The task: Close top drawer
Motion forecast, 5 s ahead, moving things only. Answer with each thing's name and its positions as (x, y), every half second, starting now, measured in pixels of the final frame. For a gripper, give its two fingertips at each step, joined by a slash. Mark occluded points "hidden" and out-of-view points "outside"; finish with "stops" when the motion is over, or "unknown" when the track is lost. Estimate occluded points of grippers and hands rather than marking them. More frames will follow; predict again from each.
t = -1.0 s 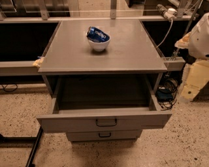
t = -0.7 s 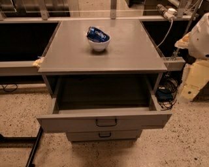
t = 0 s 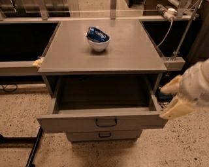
gray drawer with black handle: (104, 102) (104, 102) (104, 102) (104, 102) (104, 102) (104, 102) (104, 100) (104, 97) (103, 91) (103, 85) (103, 83)
robot gripper with yellow fingers: (161, 90)/(160, 116) (147, 113)/(147, 121) (142, 120)/(142, 124) (140, 120)/(141, 124) (138, 121)/(139, 124) (137, 120)/(137, 124) (136, 117)/(137, 121) (136, 112)/(136, 116) (134, 105)/(134, 109) (130, 96)/(130, 99) (129, 93)/(129, 96)

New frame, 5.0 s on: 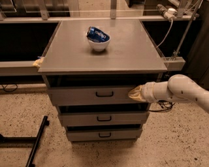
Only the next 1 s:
robot gripper with yellow fingers: (129, 93)/(129, 96) (127, 94)/(127, 97) (124, 89)/(124, 92)

